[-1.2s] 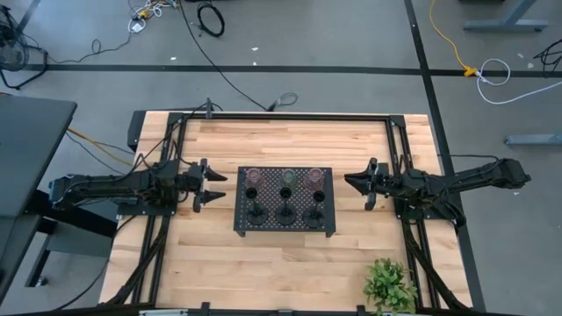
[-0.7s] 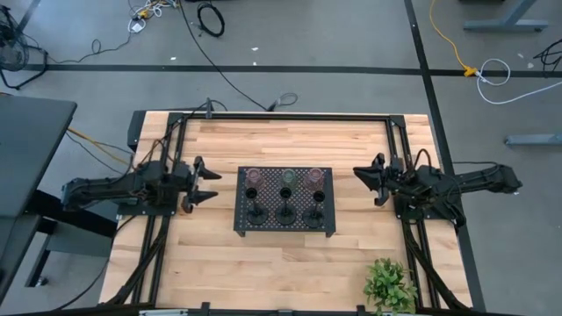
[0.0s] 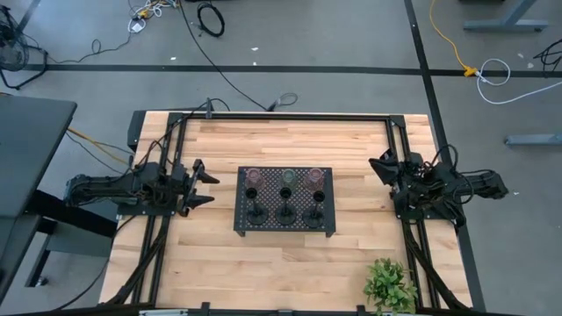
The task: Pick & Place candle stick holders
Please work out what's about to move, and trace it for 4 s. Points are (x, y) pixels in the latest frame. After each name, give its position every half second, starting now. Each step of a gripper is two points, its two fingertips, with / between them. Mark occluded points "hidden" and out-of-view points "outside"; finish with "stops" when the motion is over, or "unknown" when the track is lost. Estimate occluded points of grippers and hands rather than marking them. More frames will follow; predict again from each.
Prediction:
robot's right gripper: (369, 162)/(368, 160) (368, 162)/(368, 161) (366, 164)/(366, 162) (353, 176)/(353, 174) stops

